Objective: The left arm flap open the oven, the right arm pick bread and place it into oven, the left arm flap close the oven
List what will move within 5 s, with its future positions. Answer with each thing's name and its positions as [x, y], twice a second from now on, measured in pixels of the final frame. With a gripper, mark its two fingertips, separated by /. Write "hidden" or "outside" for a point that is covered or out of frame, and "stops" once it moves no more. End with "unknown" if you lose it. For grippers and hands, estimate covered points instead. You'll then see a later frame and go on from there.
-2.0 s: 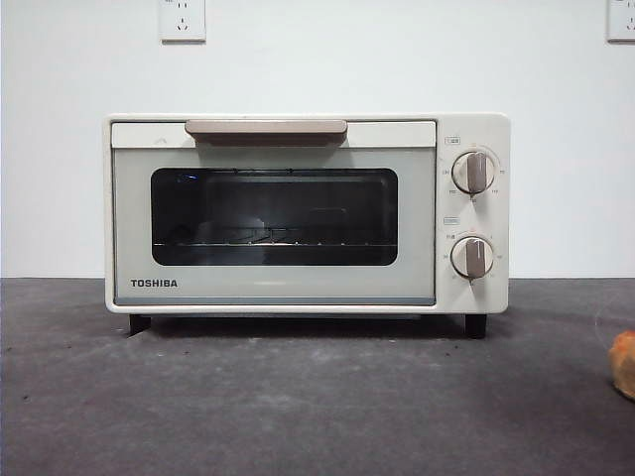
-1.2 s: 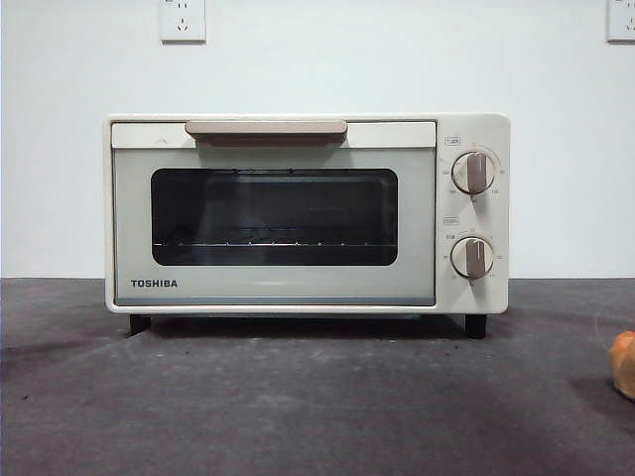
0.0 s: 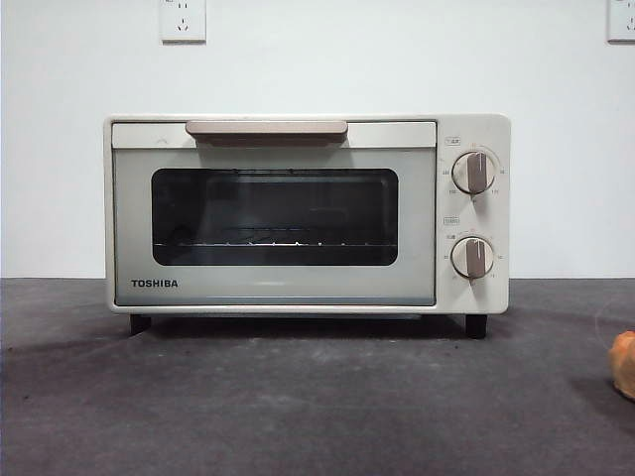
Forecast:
golden bread: [626, 365] [626, 365] [626, 365] [626, 365] [626, 365] [626, 365] [624, 367] [616, 266] [612, 76] hidden hidden
left gripper: outside outside outside outside outside outside outside outside [100, 72]/[117, 52] [175, 85]/[186, 74] [234, 105]/[242, 98]
right gripper: outside outside outside [624, 157]/[633, 164] [612, 282]/[633, 292] [609, 359]/[633, 370] [632, 369]/[633, 377] [633, 365]/[633, 371] outside outside outside

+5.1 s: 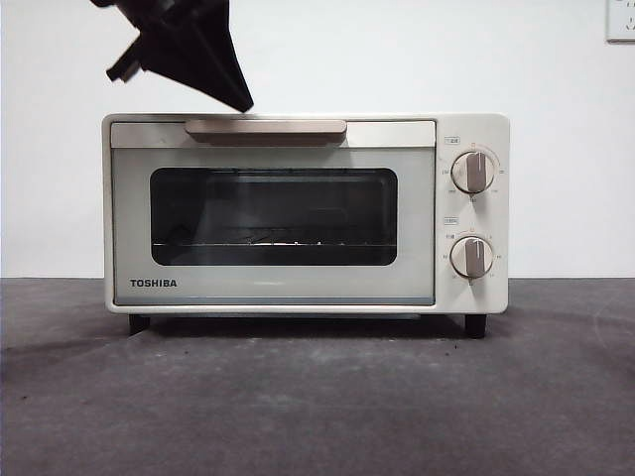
golden bread: hidden hidden hidden hidden hidden hidden hidden hidden [347, 150] [305, 205] [309, 218]
oven door with glass window: [274, 212] [274, 212] [272, 214] [268, 232] [262, 261] [260, 285] [258, 327] stops
left gripper: [244, 111]/[252, 104] [244, 124]/[252, 118] [240, 136]/[249, 129] [232, 188]/[241, 180] [220, 265]/[231, 256] [217, 297]/[229, 288] [175, 273]/[189, 264] [125, 136]/[141, 124] outside outside outside
right gripper: outside outside outside outside outside outside outside outside [322, 131]/[368, 153] [298, 182]/[331, 203] [300, 188]/[351, 222]

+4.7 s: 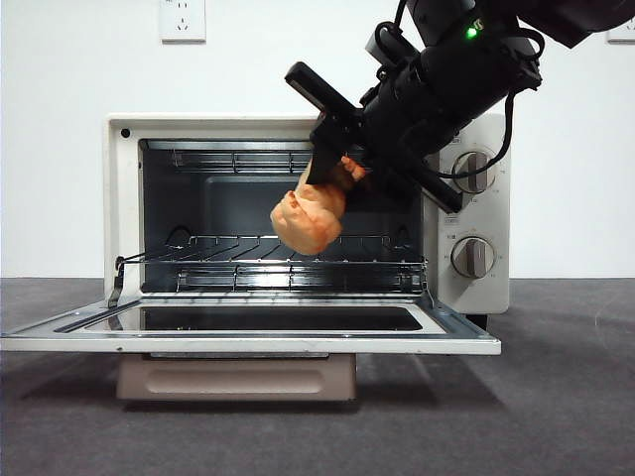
golden bread: [313, 205] [308, 224] [306, 229] [306, 229] [306, 229] [306, 229] [306, 229] [308, 221] stops
oven door with glass window: [258, 327] [258, 327] [258, 327] [258, 327] [258, 327] [258, 327] [258, 327] [263, 276] [269, 229] [276, 212] [276, 212]
left gripper: outside outside outside [67, 3]/[75, 0] [50, 136]/[59, 129] outside [7, 397]/[16, 388] [60, 323]/[67, 317] [112, 224]/[115, 219] [136, 130]/[137, 124] [124, 25]/[125, 24]
right gripper: [308, 183]/[338, 204] [296, 190]/[356, 229] [299, 91]/[371, 157] outside outside outside outside outside outside outside outside

